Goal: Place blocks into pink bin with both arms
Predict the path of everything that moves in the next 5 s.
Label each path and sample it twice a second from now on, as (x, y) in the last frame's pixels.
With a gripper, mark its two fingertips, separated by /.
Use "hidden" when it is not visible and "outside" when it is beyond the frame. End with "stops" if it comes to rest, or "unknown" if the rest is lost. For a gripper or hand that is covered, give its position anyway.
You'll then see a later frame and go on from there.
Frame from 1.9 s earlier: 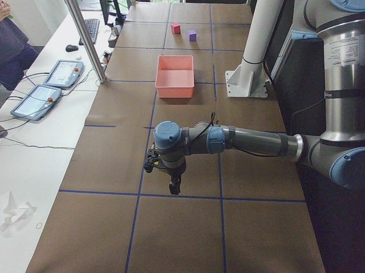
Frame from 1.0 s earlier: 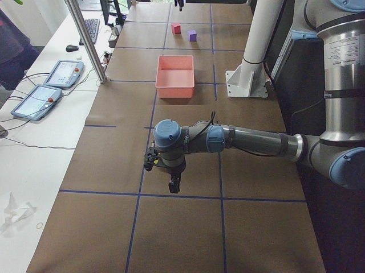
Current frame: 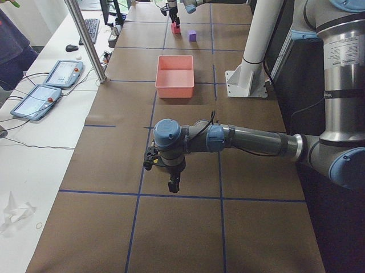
red block: (176, 28) (173, 28) (171, 30) (167, 38) (172, 53) (174, 73) (172, 72) stops
yellow block: (160, 158) (160, 158) (160, 158) (160, 158) (160, 158) (160, 158) (160, 158) (160, 158) (159, 156) (158, 154) (157, 146)
robot's left gripper: (177, 190)/(181, 170) (177, 189)/(181, 170) (176, 188)/(180, 168) (175, 185)/(180, 165) (164, 175)/(171, 157) (157, 163)/(165, 146) (149, 161)/(157, 145) (152, 160)/(158, 146) (158, 161)/(163, 147) (161, 164)/(166, 151) (159, 154)/(162, 146)
robot's right gripper: (178, 29)/(174, 24) (178, 32)/(174, 28) (171, 32)/(169, 28) (167, 41)/(167, 38) (172, 59)/(174, 54) (176, 64)/(178, 57) (173, 47)/(173, 40) (170, 35)/(169, 29) (170, 35)/(169, 28) (170, 33)/(169, 27) (169, 28)/(167, 21)

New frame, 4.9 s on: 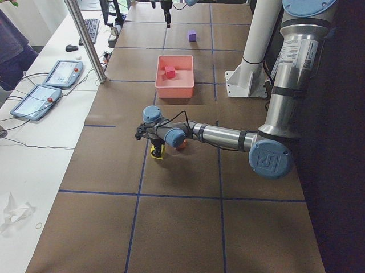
purple block: (192, 36) (192, 36) (192, 36) (192, 36) (192, 36) (192, 36) hidden hidden hidden (181, 36) (183, 53)
yellow block: (157, 152) (155, 118) (153, 84) (172, 72) (175, 78) (178, 85) (178, 86) (178, 86) (178, 86) (178, 86) hidden
robot's left gripper: (160, 157)/(164, 148) (151, 129)/(153, 122) (158, 88)/(158, 82) (176, 77)/(176, 71) (179, 77)/(178, 67) (179, 76)/(179, 67) (179, 76)/(179, 67) (179, 77)/(179, 67) (178, 84)/(180, 74) (169, 98)/(175, 88) (167, 123)/(175, 112)
robot's right gripper: (169, 29)/(167, 23) (172, 20)/(169, 15) (182, 14)/(178, 9) (188, 15)/(184, 10) (190, 25)/(187, 20) (191, 32)/(187, 27) (193, 37)/(190, 31) (193, 40)/(190, 36) (190, 39)/(188, 36) (181, 41)/(181, 37) (182, 49)/(183, 45)

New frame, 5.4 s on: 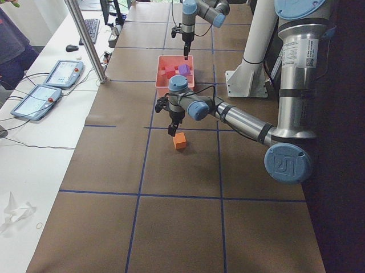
orange block: (179, 140) (179, 140) (179, 140) (179, 141) (179, 142) (179, 133) (175, 109) (172, 80) (178, 73) (183, 68) (183, 72)
robot's left gripper: (173, 136)/(180, 124) (179, 140)/(178, 127) (183, 143)/(181, 130) (180, 146)/(179, 133) (183, 151)/(182, 138) (186, 143)/(186, 134) (179, 115)/(179, 108) (176, 83)/(175, 76) (180, 69)/(179, 62) (178, 79)/(179, 69) (162, 101)/(168, 90)
robot's right gripper: (186, 60)/(188, 53) (185, 57)/(186, 50) (185, 53)/(185, 46) (185, 52)/(186, 45) (185, 52)/(186, 45) (184, 51)/(185, 44) (182, 45)/(181, 38) (179, 31)/(176, 24) (178, 15)/(175, 10) (183, 7)/(179, 2) (190, 0)/outside

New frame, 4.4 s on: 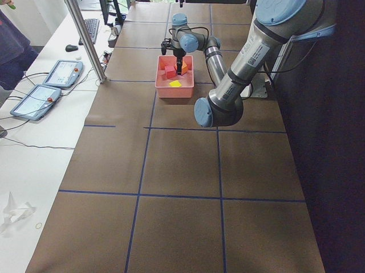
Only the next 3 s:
orange block: (182, 68) (183, 71) (184, 75) stops
robot's left gripper: (179, 76)/(180, 66) (165, 96)/(170, 86) (148, 130)/(157, 117) (145, 175)/(154, 157) (159, 192)/(166, 172) (163, 192)/(170, 173) (164, 193)/(170, 173)
robot's right gripper: (182, 8)/(178, 3) (189, 1)/outside outside stops

